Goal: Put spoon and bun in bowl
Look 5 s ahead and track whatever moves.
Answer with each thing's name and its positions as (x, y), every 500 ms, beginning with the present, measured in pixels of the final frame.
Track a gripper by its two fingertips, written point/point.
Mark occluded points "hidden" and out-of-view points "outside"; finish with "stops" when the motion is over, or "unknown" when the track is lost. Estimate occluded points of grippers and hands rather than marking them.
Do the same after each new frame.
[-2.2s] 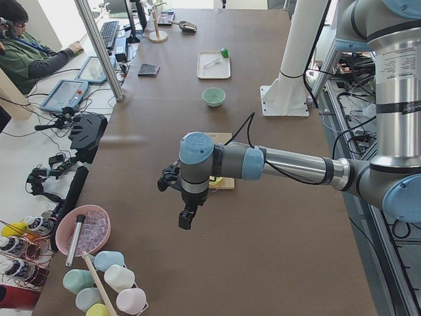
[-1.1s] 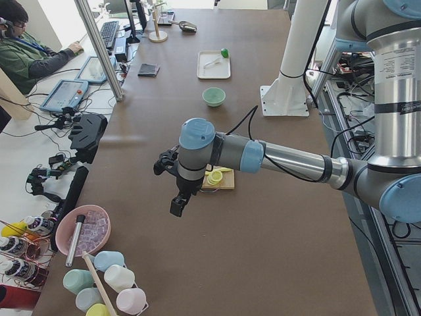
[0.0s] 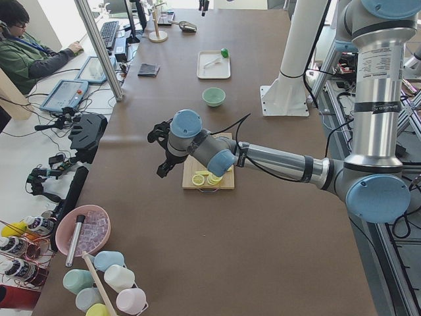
white steamed bun: hidden hidden hidden (201, 149) (204, 137) (208, 119) (213, 101) stops
robot's left gripper: (165, 174)/(180, 159) (177, 161)/(189, 146) (188, 157)/(199, 143) (196, 152)/(204, 141) (198, 148)/(202, 143) (199, 127)/(200, 125) (212, 101)/(213, 99) (214, 96)/(216, 90) (207, 99)/(213, 87) (179, 128)/(191, 115) (174, 142)/(187, 129)
robot's right gripper: (203, 17)/(200, 11) (203, 35)/(201, 29) (206, 47)/(204, 40) (206, 48)/(205, 41) (206, 48)/(204, 42) (206, 48)/(205, 42) (206, 48)/(204, 41) (206, 48)/(204, 41) (205, 50)/(203, 43) (209, 58)/(205, 51) (211, 62)/(205, 55)

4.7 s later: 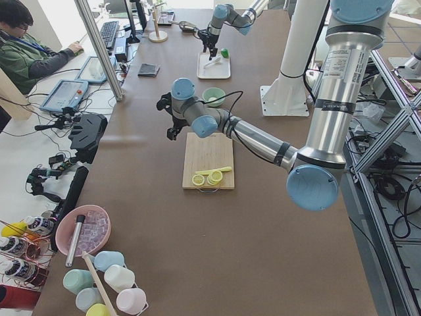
white spoon: (213, 63) (213, 63) (213, 63) (213, 63) (212, 63) (215, 72) (217, 82) (216, 94) stops
robot's left gripper: (175, 138)/(188, 126) (174, 142)/(187, 130) (174, 142)/(187, 130) (174, 142)/(187, 129) (174, 142)/(187, 129) (174, 143)/(187, 130) (175, 143)/(187, 131) (175, 145)/(187, 132) (174, 145)/(187, 132) (174, 145)/(187, 132) (172, 149)/(184, 135)
robot's right gripper: (210, 60)/(204, 53) (211, 64)/(206, 57) (211, 65)/(207, 60) (210, 65)/(208, 63) (207, 66)/(206, 65) (205, 70)/(206, 69) (210, 77)/(212, 77) (209, 87)/(210, 86) (210, 90)/(212, 89) (206, 85)/(212, 81) (201, 61)/(206, 53)

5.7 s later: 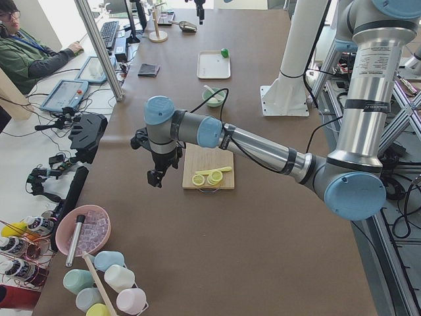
robot's left gripper: (160, 187)/(175, 170) (185, 232)/(197, 209) (188, 240)/(200, 217) stops
robot's right gripper: (201, 25)/(199, 17) (210, 8)/(206, 1) (217, 4)/outside (221, 4)/outside stops

